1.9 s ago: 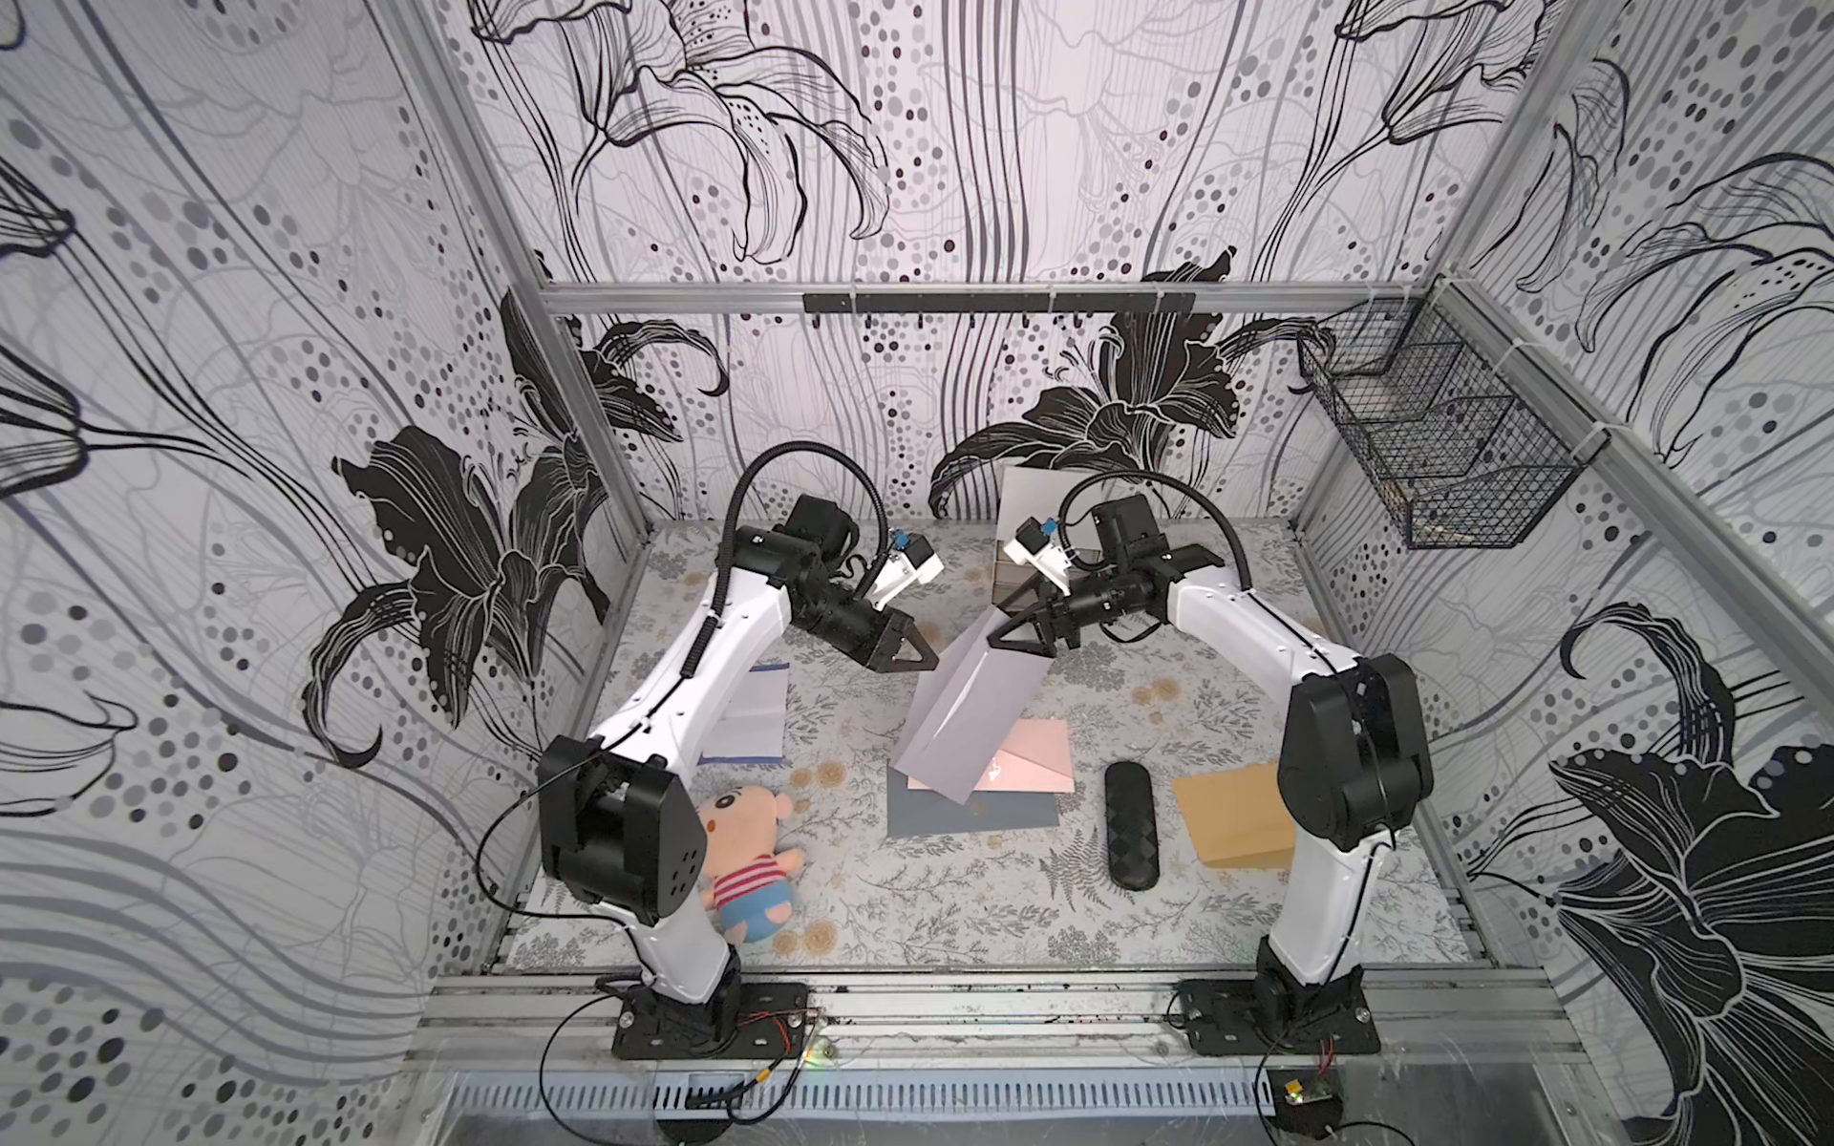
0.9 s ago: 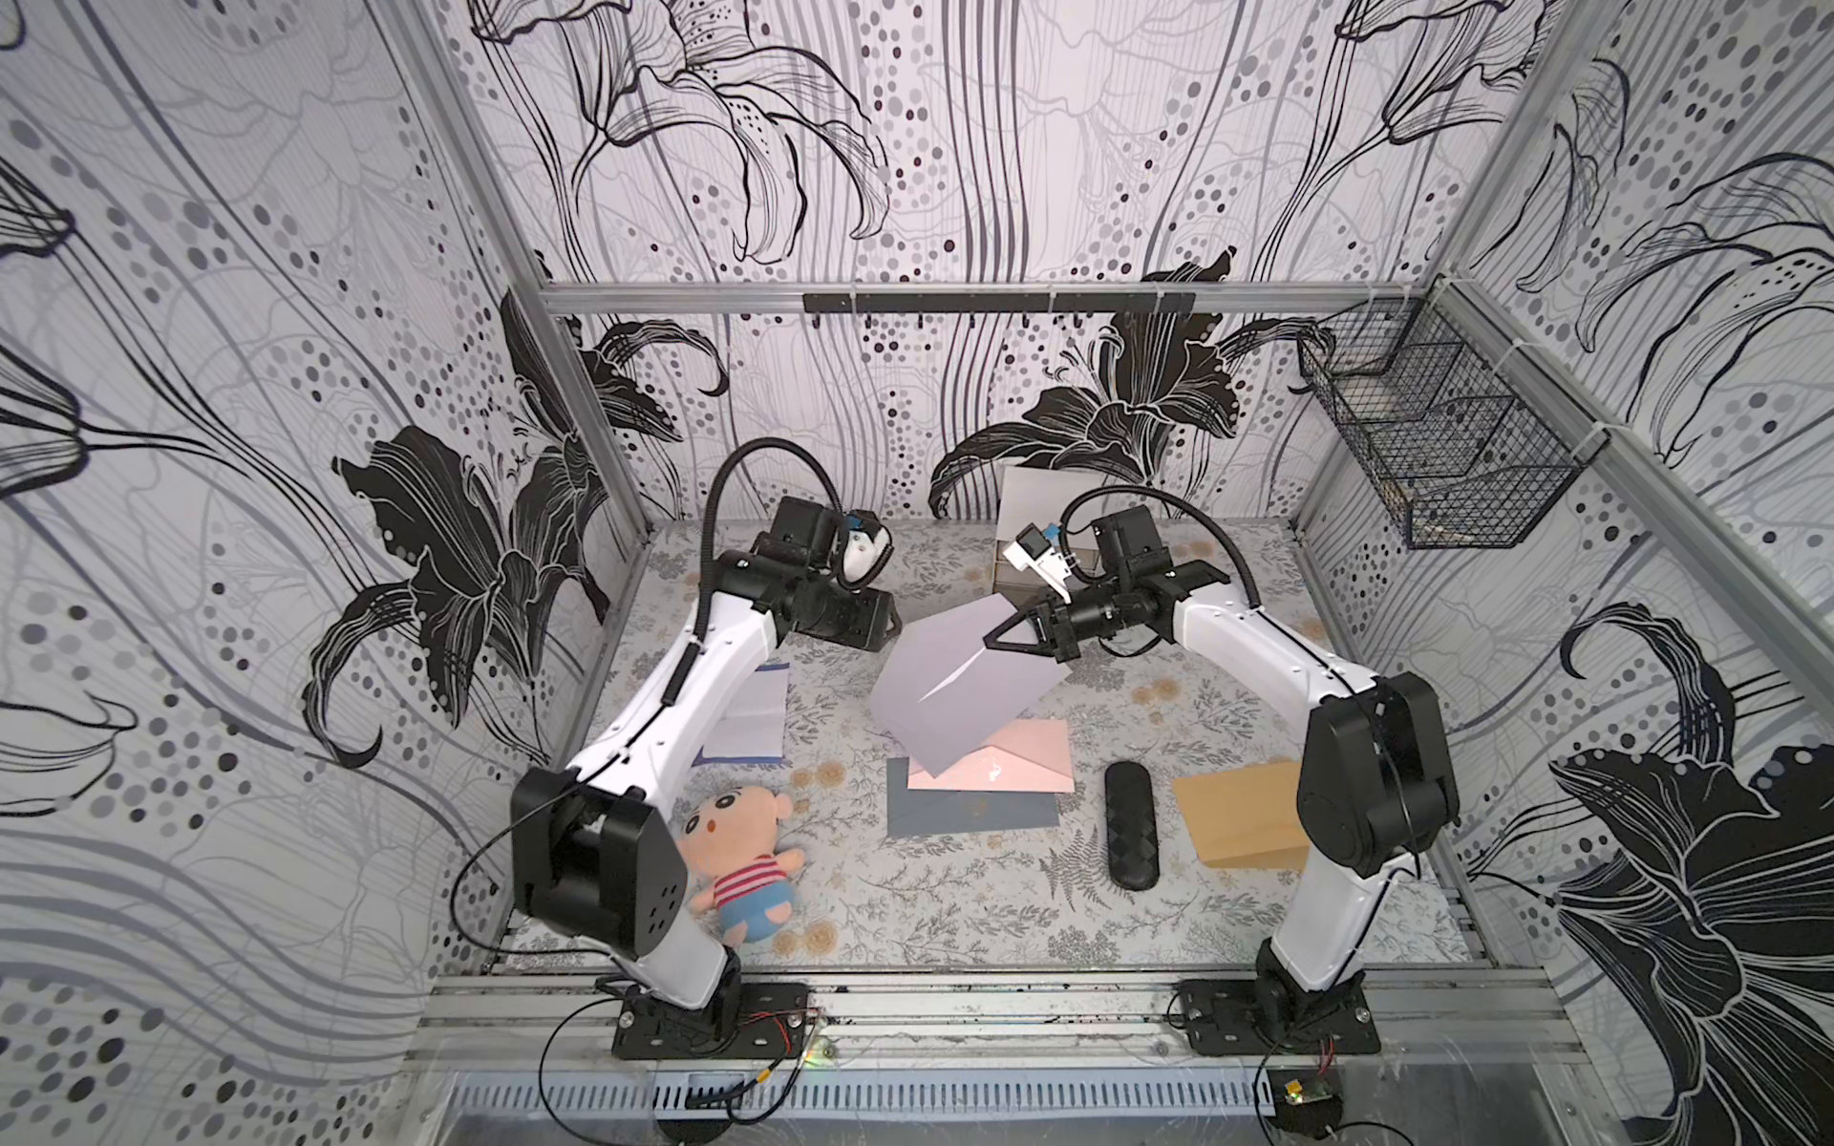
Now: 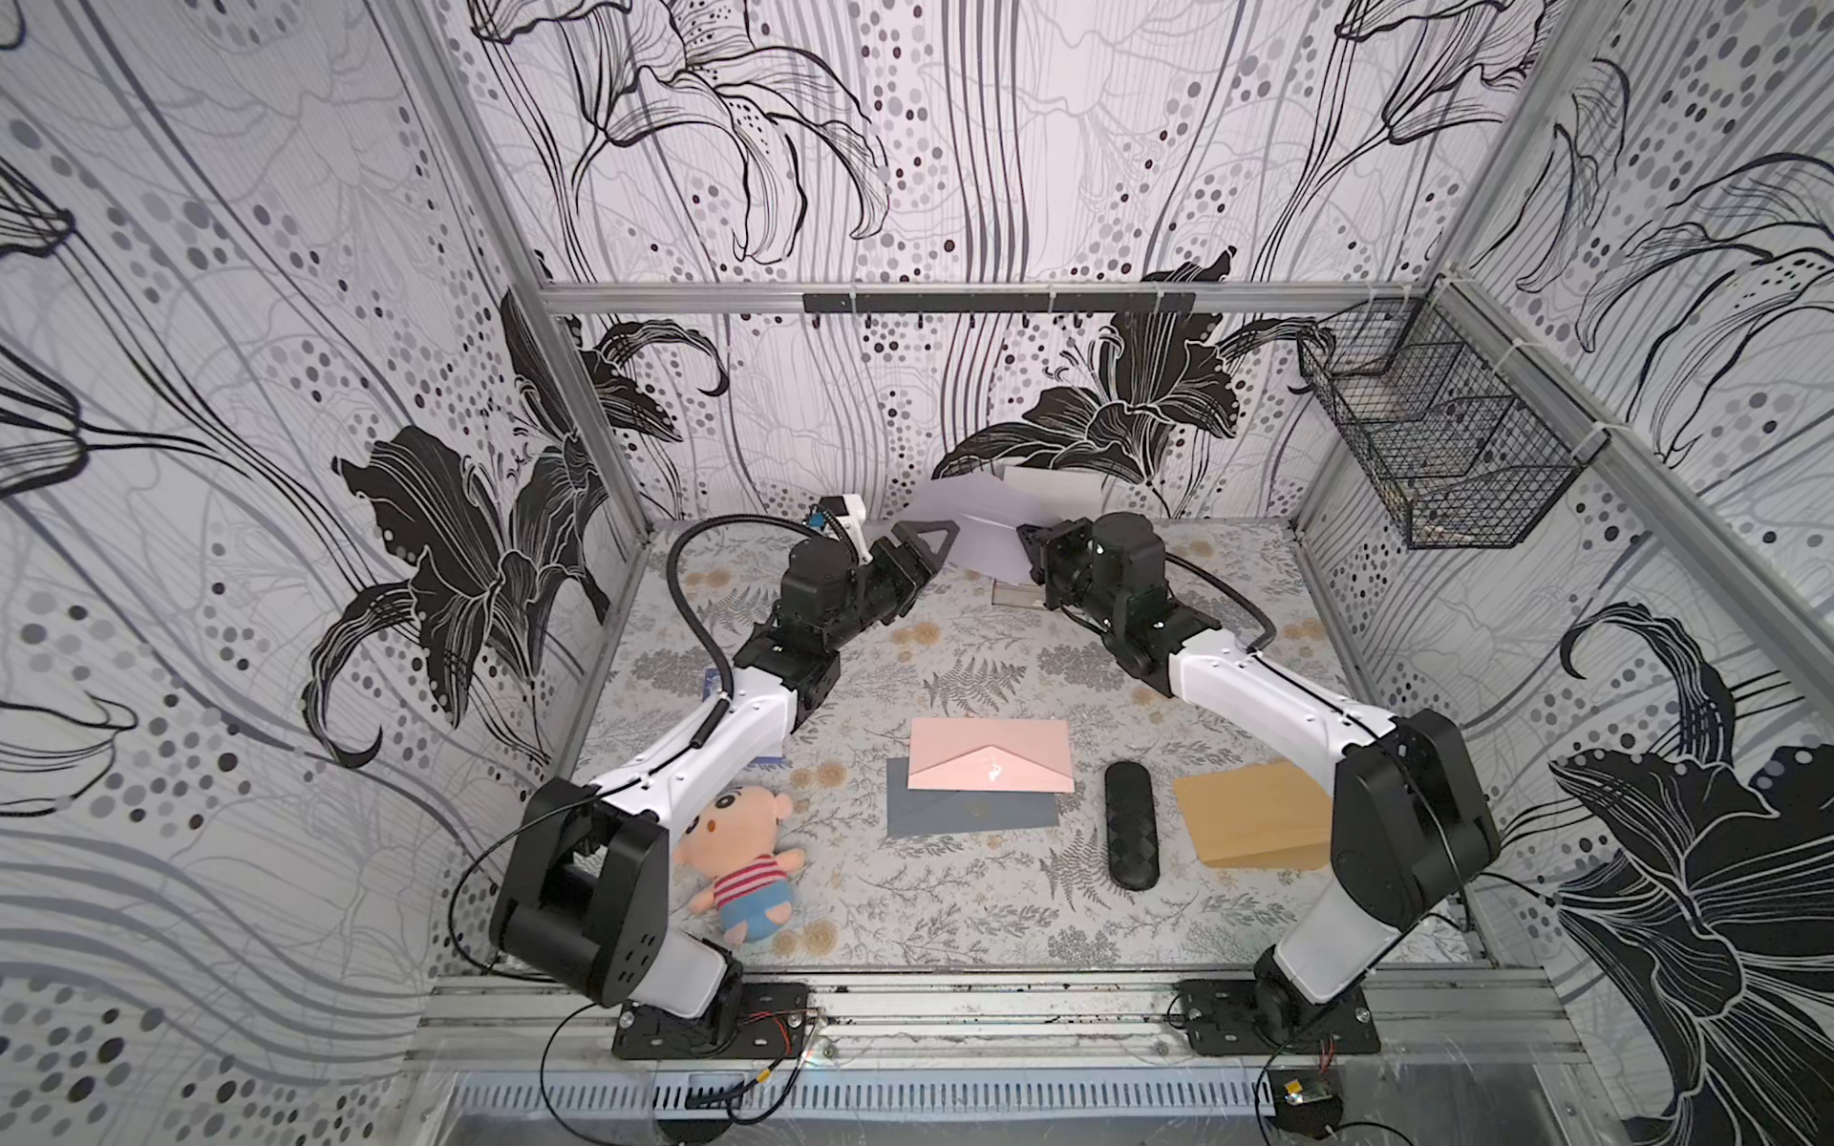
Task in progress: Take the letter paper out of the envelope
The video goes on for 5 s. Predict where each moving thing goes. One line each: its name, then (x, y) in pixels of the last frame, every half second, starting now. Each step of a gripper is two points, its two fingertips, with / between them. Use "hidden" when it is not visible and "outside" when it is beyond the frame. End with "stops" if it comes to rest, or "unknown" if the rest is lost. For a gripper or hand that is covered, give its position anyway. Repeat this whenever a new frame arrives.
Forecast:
lavender envelope: (983, 527) (974, 507) (960, 504) (928, 470) (949, 536) (969, 556) (974, 543) (972, 539) (971, 537) (972, 545) (976, 555)
blue-bordered letter paper: (983, 524) (974, 504) (963, 499) (934, 470) (957, 533) (971, 553) (977, 540) (977, 536) (977, 534) (977, 541) (979, 550)
robot's left gripper: (930, 559)/(953, 527) (961, 539)/(973, 511) (984, 516)/(984, 515) (948, 488)/(948, 487) (959, 563)/(960, 563) (966, 580)/(966, 580) (972, 561)/(972, 560) (972, 554)/(973, 553) (972, 562)/(972, 561) (970, 567)/(970, 566) (940, 579)/(965, 559)
robot's right gripper: (1022, 528)/(1022, 529) (1025, 513)/(1025, 514) (1009, 516)/(1009, 517) (1019, 507)/(1054, 539) (989, 596)/(1034, 587) (1003, 562)/(1031, 570) (1001, 562)/(1021, 578) (995, 559)/(1010, 580) (988, 568)/(999, 590) (987, 577)/(989, 583) (997, 589)/(998, 590)

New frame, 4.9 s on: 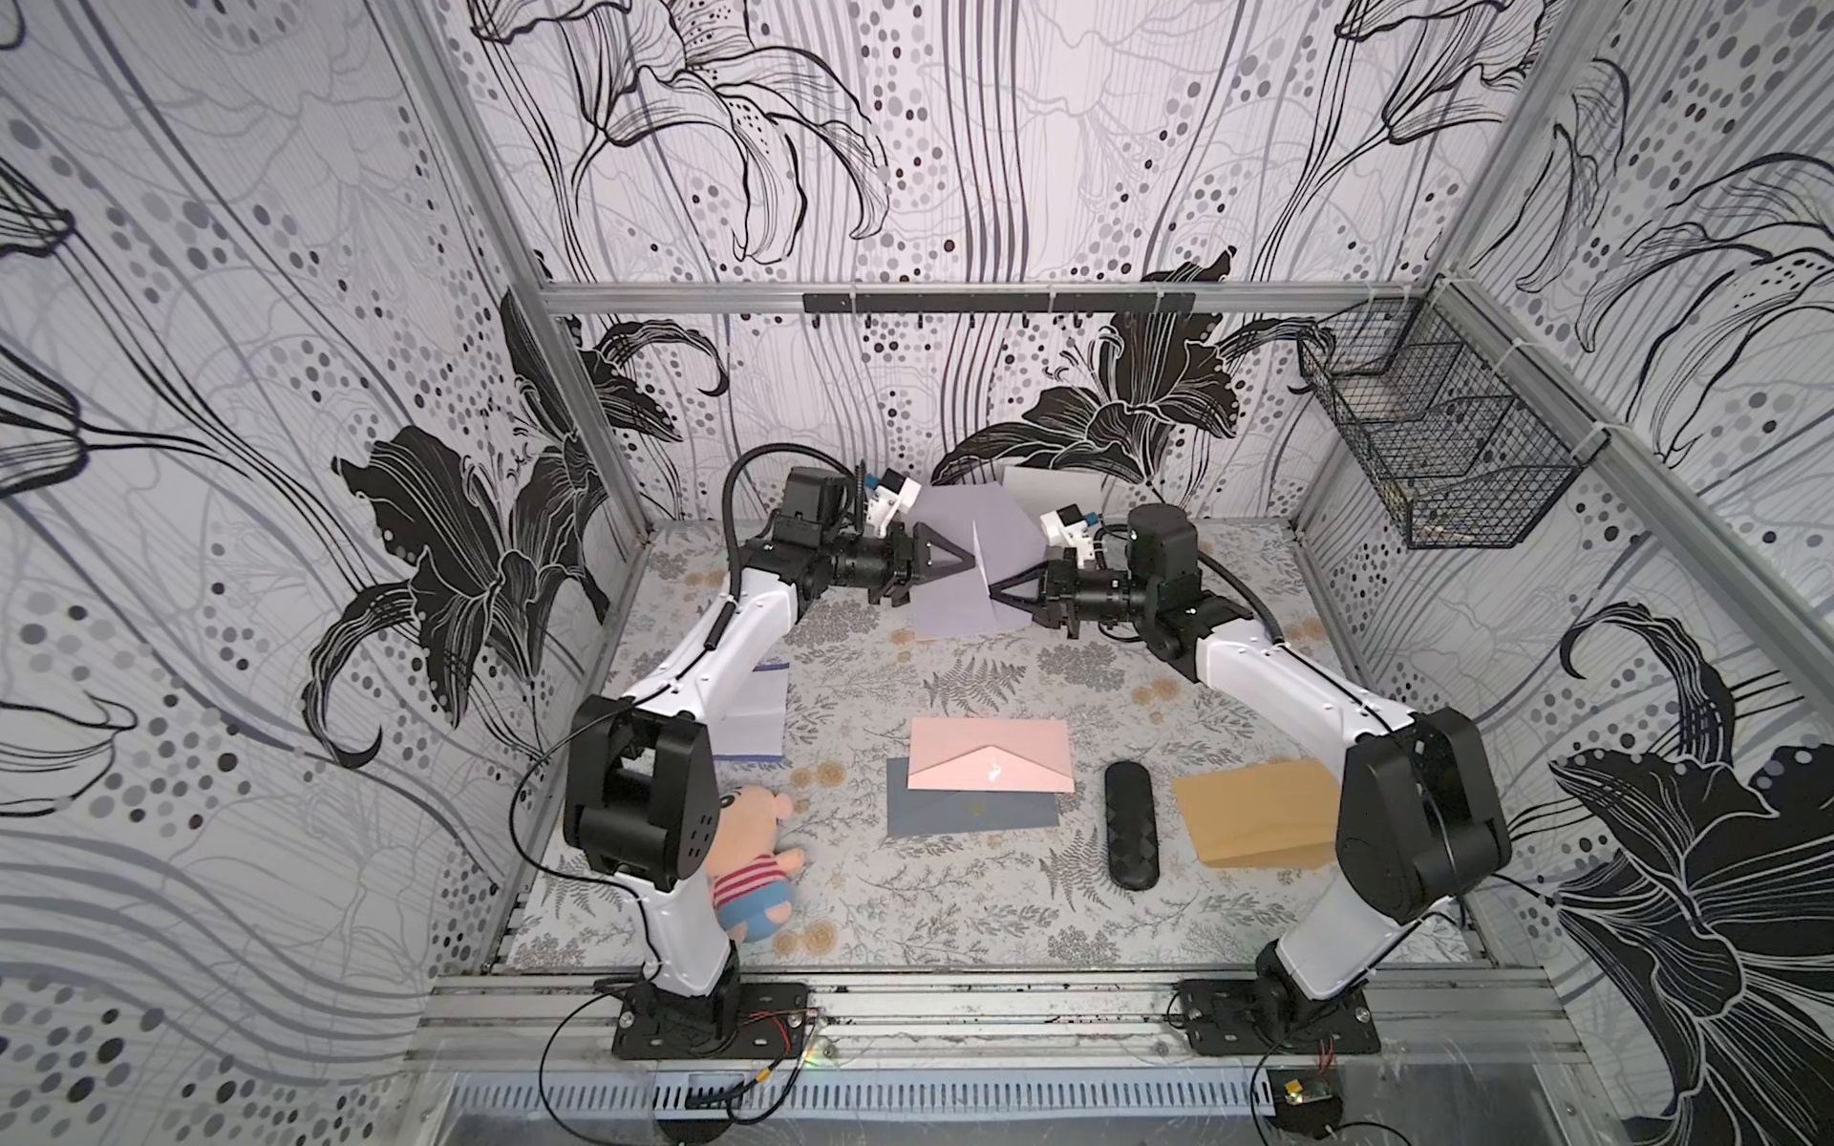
lavender envelope: (974, 559) (985, 540) (990, 528) (974, 543) (976, 549) (979, 555) (978, 571) (977, 584) (979, 588) (1016, 588) (1101, 615)
robot's left gripper: (953, 577)/(971, 559) (922, 556)/(952, 538) (972, 542)/(1004, 529) (964, 543)/(987, 535) (969, 545)/(979, 541) (972, 546)/(973, 546) (978, 572)/(979, 571) (980, 575)/(981, 574) (985, 559)/(986, 559) (995, 524)/(996, 523) (960, 528)/(960, 527)
robot's right gripper: (990, 591)/(990, 592) (1018, 582)/(1019, 582) (999, 573)/(1000, 573) (994, 588)/(995, 588) (994, 596)/(994, 595) (991, 598)/(992, 598) (993, 603)/(994, 602) (989, 613)/(991, 613) (991, 616)/(992, 616) (1024, 623)/(1024, 624) (1129, 638)/(1130, 639)

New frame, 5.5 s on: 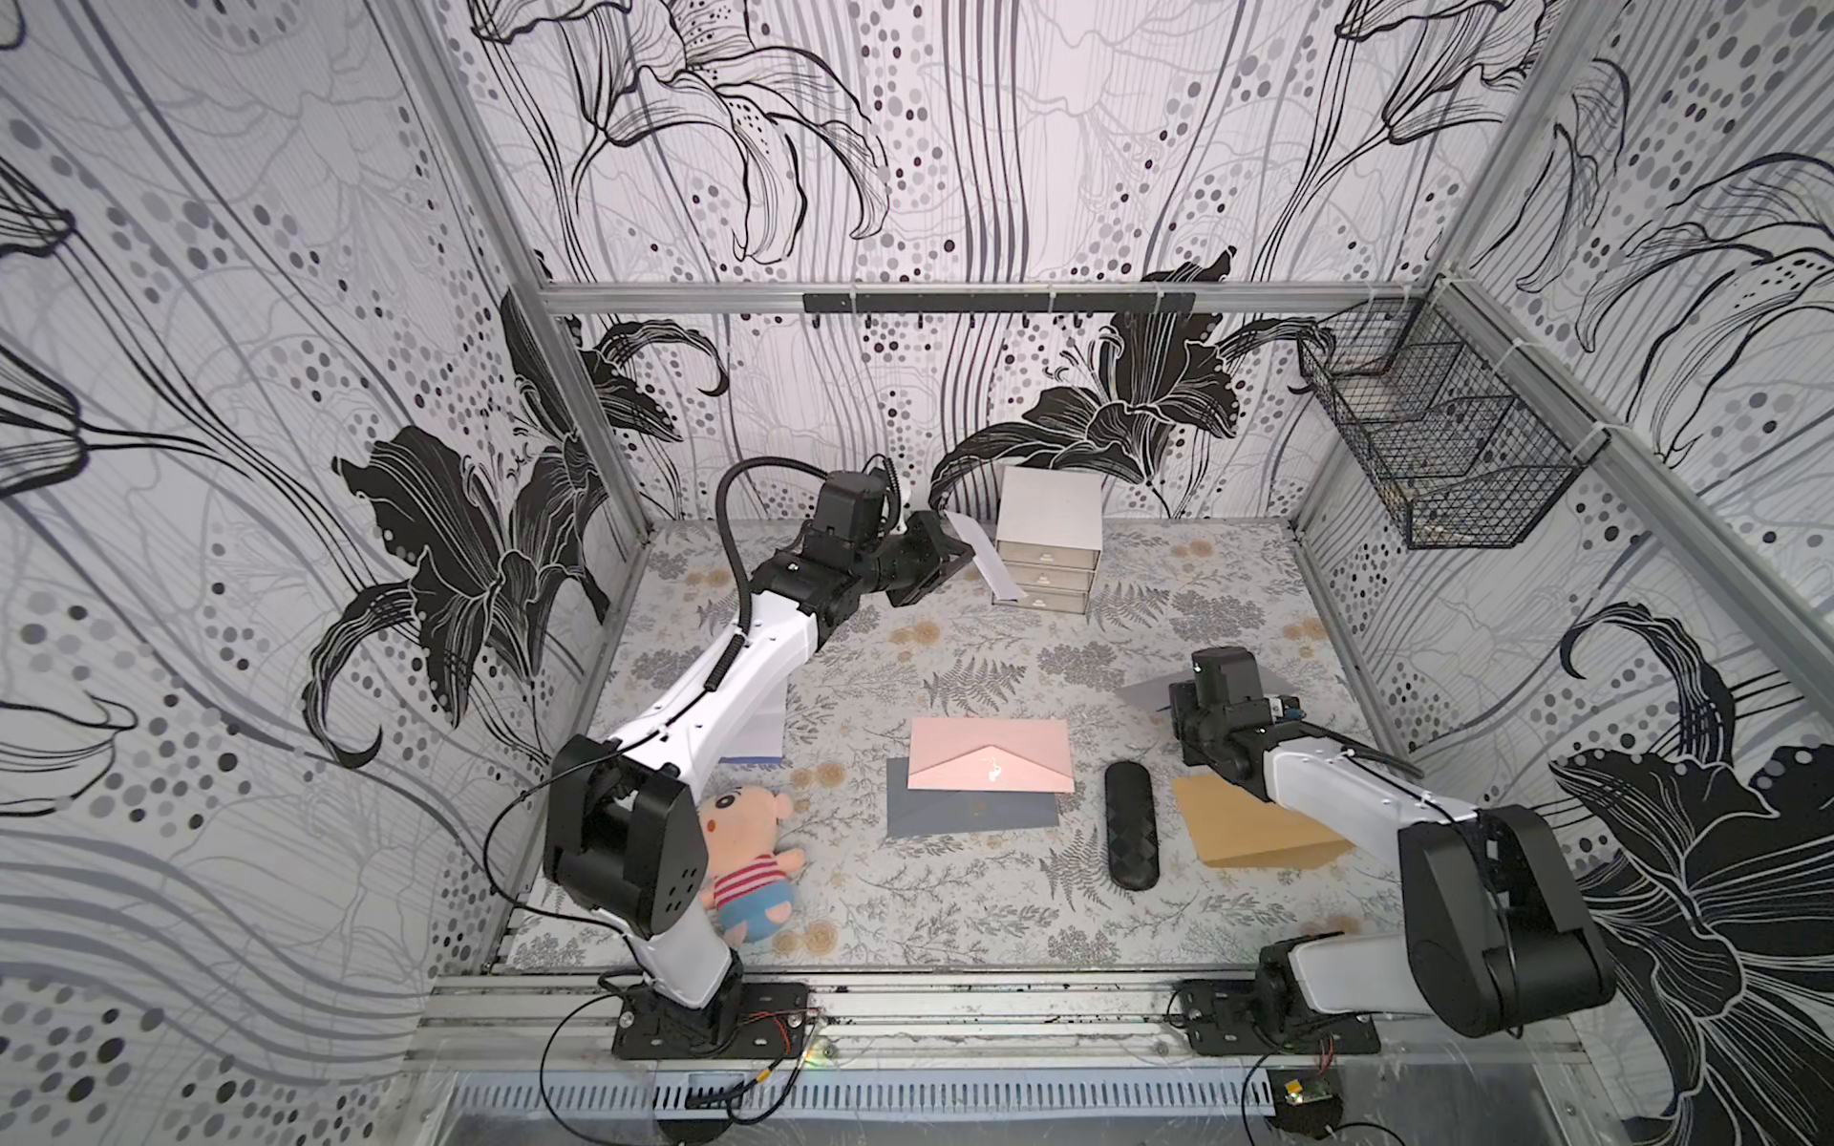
blue-bordered letter paper: (986, 559) (988, 554) (992, 554) (994, 554) (1003, 544) (1008, 541) stops
robot's right gripper: (1180, 707)/(1180, 708) (1180, 715)/(1180, 729) (1191, 691)/(1195, 753) (1136, 553)/(1163, 606) (1050, 559)/(1062, 597) (1047, 560)/(1052, 587) (1044, 565)/(1046, 588) (1044, 558)/(1045, 586) (1053, 558)/(1056, 586) (1050, 557)/(1053, 579) (1050, 546)/(1050, 567)

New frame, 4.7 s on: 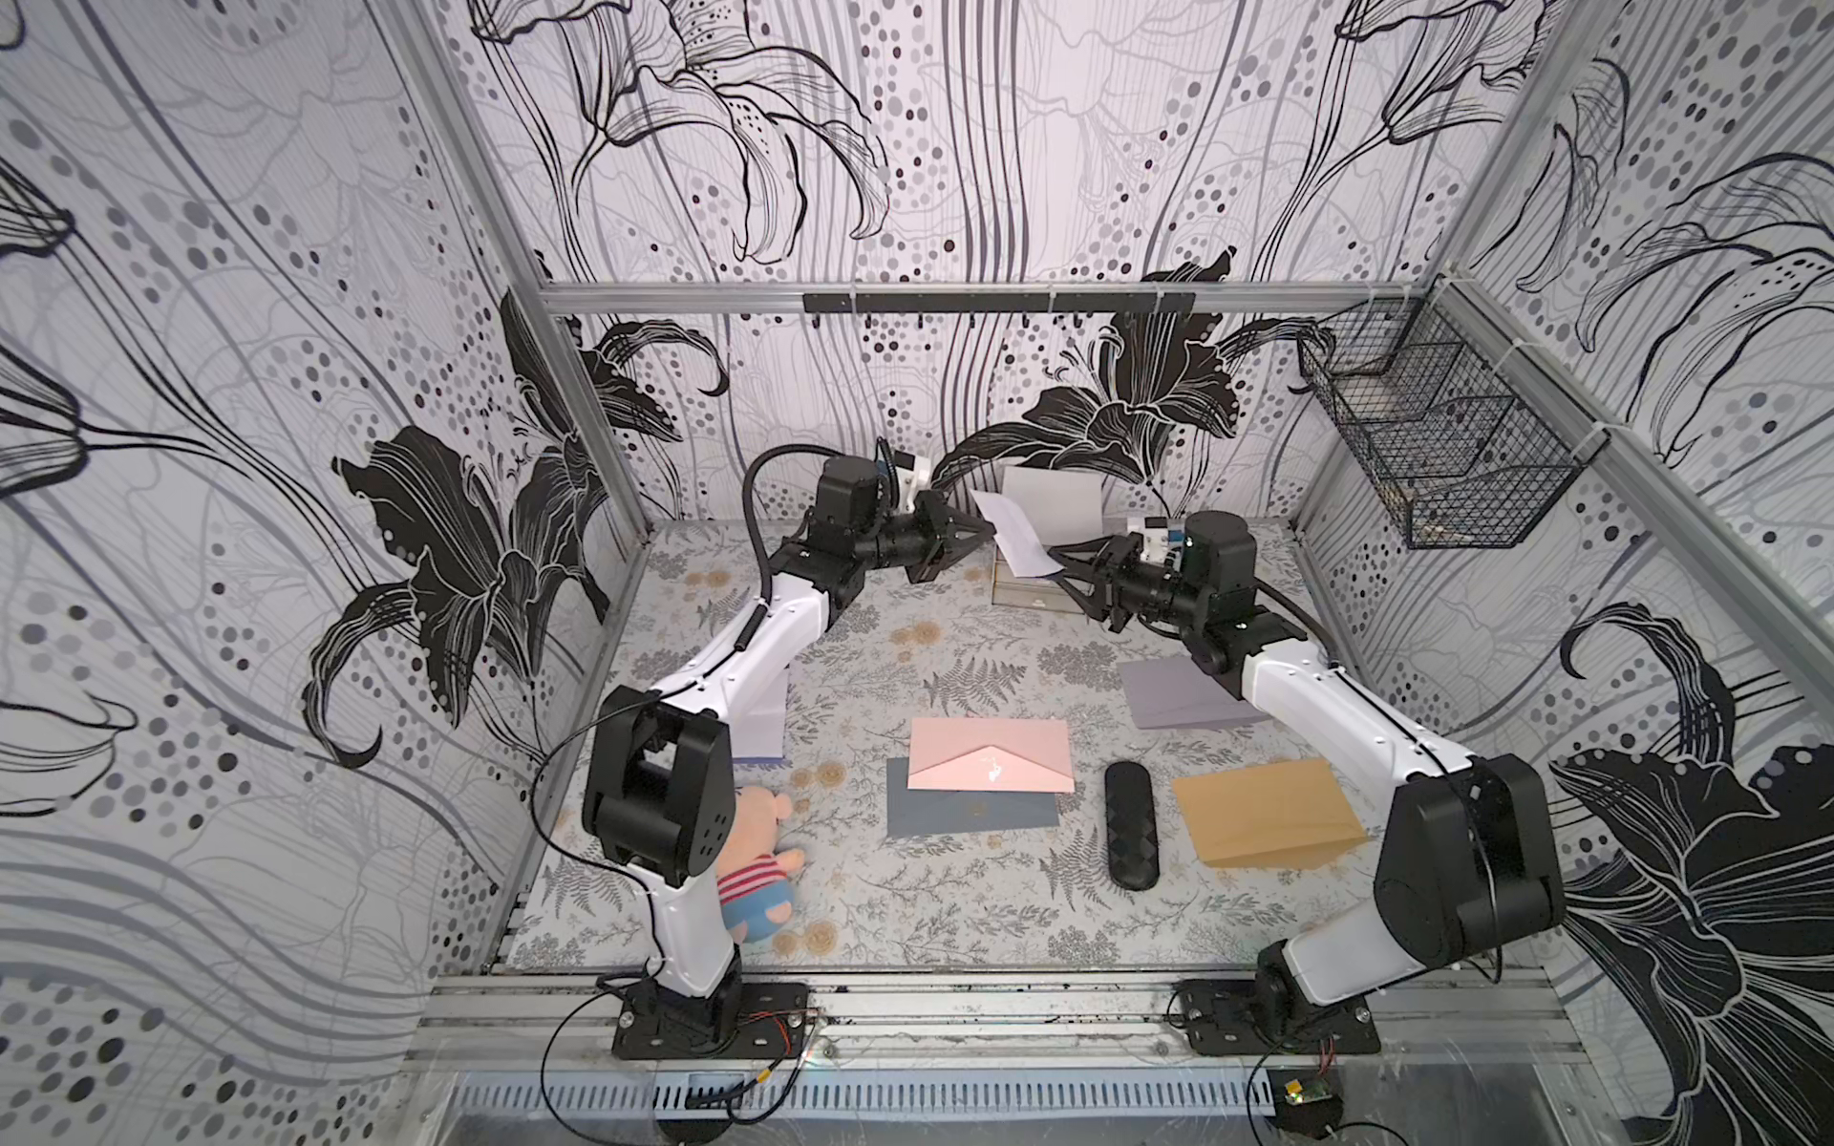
blue-bordered letter paper: (1014, 536) (1018, 535) (1025, 532) (1029, 525) (1002, 500) (950, 583) (936, 599) (931, 605) (931, 605) (910, 633) (866, 693)
robot's left gripper: (992, 529)/(992, 528) (996, 529)/(997, 529) (1003, 533)/(1003, 532) (1003, 538)/(1005, 534) (934, 548)/(953, 512) (901, 589)/(920, 547) (919, 610)/(930, 582) (929, 594)/(931, 587) (931, 588)/(931, 586) (895, 567)/(895, 566) (835, 663)/(836, 662)
robot's right gripper: (1050, 551)/(1052, 572) (1049, 539)/(1049, 559) (1037, 537)/(1036, 554) (1031, 544)/(1032, 545) (1018, 532)/(1019, 531) (973, 608)/(974, 607) (968, 608)/(969, 607) (970, 617)/(970, 616) (971, 620)/(971, 619) (980, 641)/(1018, 597) (1011, 647)/(1050, 630)

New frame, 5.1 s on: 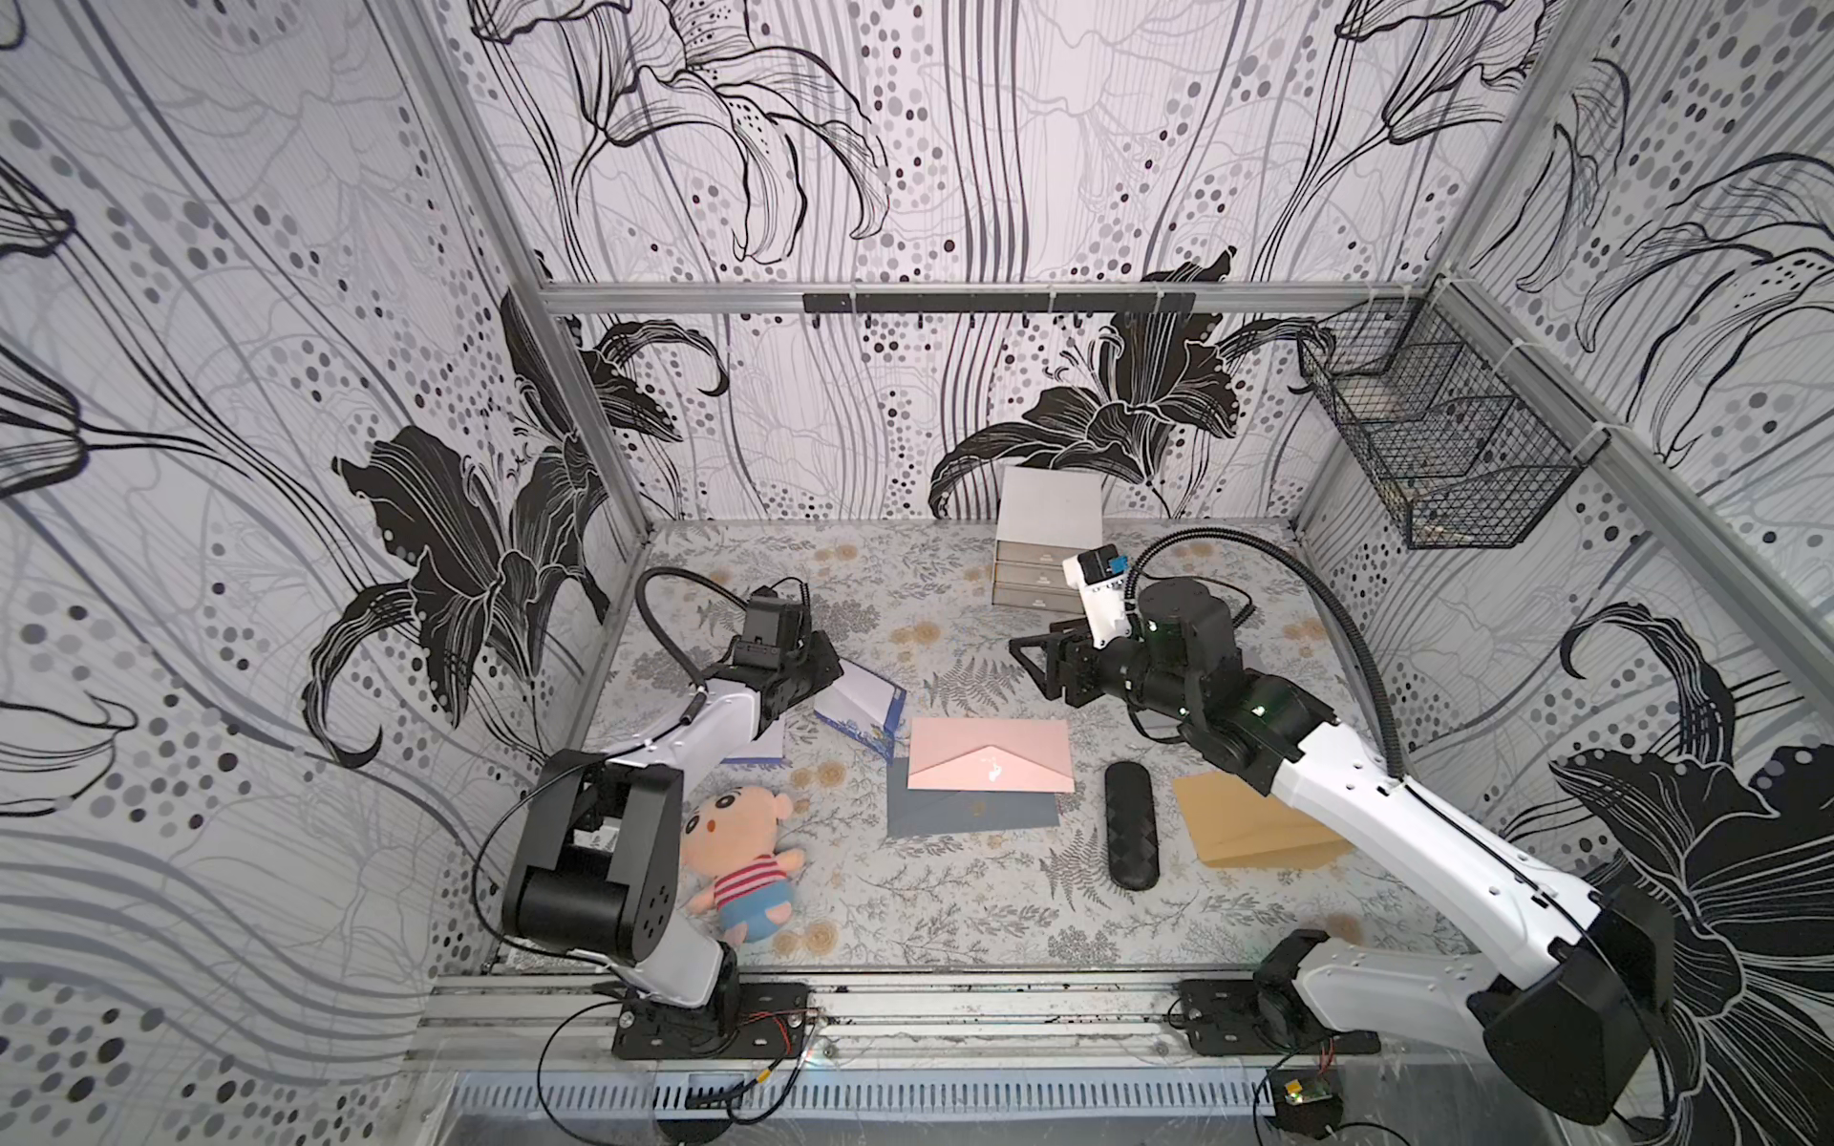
pink envelope: (991, 753) (991, 753) (991, 753) (991, 753) (991, 753) (991, 753) (991, 753) (988, 757) (988, 745) (991, 718) (975, 632)
robot's left gripper: (829, 664)/(830, 663) (801, 678)/(802, 677) (802, 683)/(804, 682) (789, 684)/(801, 679) (904, 671)/(917, 665) (929, 732)/(940, 721) (932, 742)/(944, 732) (930, 755)/(943, 745) (931, 753)/(944, 744) (909, 679)/(939, 652) (885, 643)/(905, 594)
robot's right gripper: (1010, 648)/(1048, 632) (1003, 658)/(1039, 646) (1002, 664)/(1039, 655) (1002, 666)/(1039, 657) (1003, 672)/(1034, 665) (985, 729)/(1006, 718) (986, 757)/(1005, 744) (986, 764)/(996, 756) (989, 761)/(989, 761) (995, 707)/(995, 706) (998, 654)/(998, 653)

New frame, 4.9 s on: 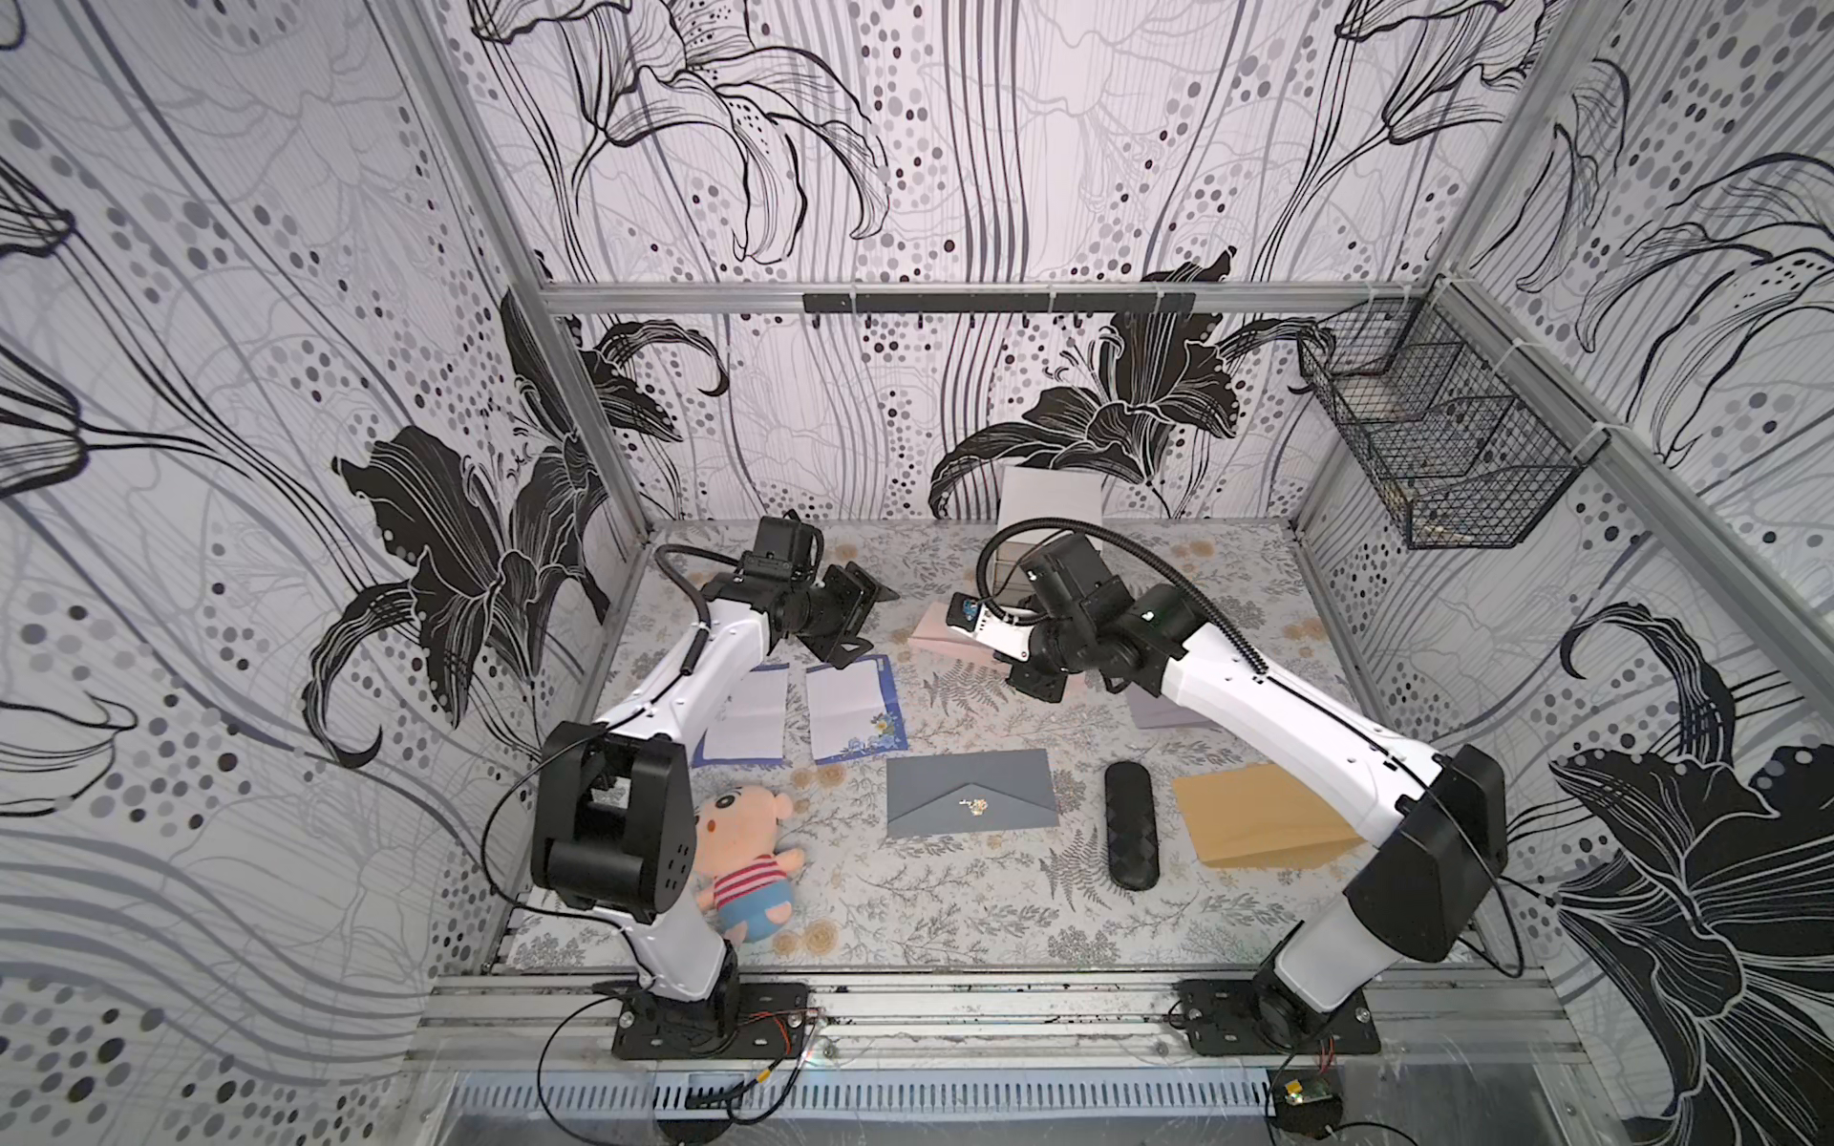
pink envelope: (980, 636) (961, 622) (965, 592) (975, 559) (988, 533) (1012, 535) (1010, 568) (1001, 608) (983, 654) (971, 660) (969, 650)
robot's left gripper: (874, 643)/(898, 597) (903, 650)/(915, 604) (917, 618)/(918, 617) (918, 531)/(918, 530) (926, 504)/(926, 504) (948, 508)/(948, 507) (946, 531)/(949, 515) (920, 543)/(936, 529) (944, 611)/(959, 600) (956, 629)/(963, 620) (965, 624)/(965, 623)
robot's right gripper: (999, 657)/(999, 656) (984, 648)/(984, 647) (975, 652)/(976, 650) (990, 652)/(1045, 604) (1058, 588)/(1080, 643) (1040, 562)/(1040, 603) (1045, 546)/(1045, 547) (1034, 581)/(1034, 581) (1006, 639)/(1006, 640) (997, 647)/(998, 647) (1000, 625)/(1001, 626)

